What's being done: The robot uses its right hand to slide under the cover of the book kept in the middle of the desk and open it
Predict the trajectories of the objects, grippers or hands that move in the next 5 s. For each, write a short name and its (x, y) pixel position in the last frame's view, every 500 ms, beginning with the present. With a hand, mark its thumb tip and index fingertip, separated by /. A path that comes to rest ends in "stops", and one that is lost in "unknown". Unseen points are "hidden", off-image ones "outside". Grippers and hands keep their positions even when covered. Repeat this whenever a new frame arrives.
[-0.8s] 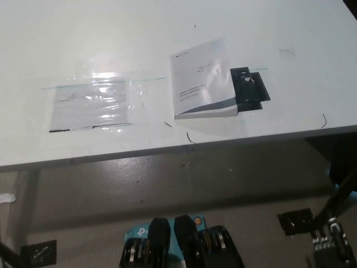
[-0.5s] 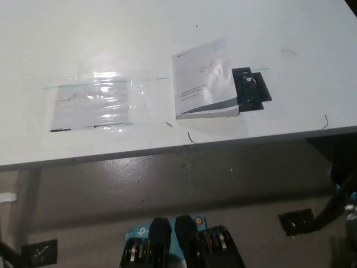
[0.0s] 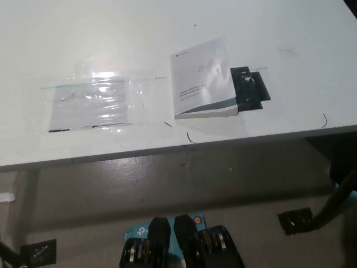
white paperback book: (203, 82) (203, 82) (203, 82) (203, 82) (203, 82) (203, 82) (203, 82) (203, 79) (203, 78) (202, 78) (195, 78)
right black robot hand: outside outside outside (269, 65)/(269, 70) (266, 65)/(266, 69) (253, 71)/(255, 72) (241, 76)/(245, 73) (222, 59)/(234, 63) (203, 64)/(226, 66) (184, 83)/(217, 75) (160, 94)/(190, 72)

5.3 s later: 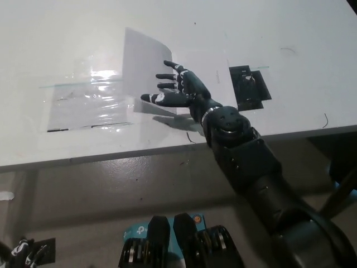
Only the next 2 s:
right black robot hand: (142, 97)/(165, 62) (143, 117)/(154, 67) (155, 131)/(155, 78) (158, 124)/(163, 69) (195, 93)/(221, 43)
left black robot hand: (24, 238)/(33, 240) (25, 227)/(35, 228) (25, 223)/(35, 224) (24, 229)/(34, 231) (27, 235)/(36, 238)

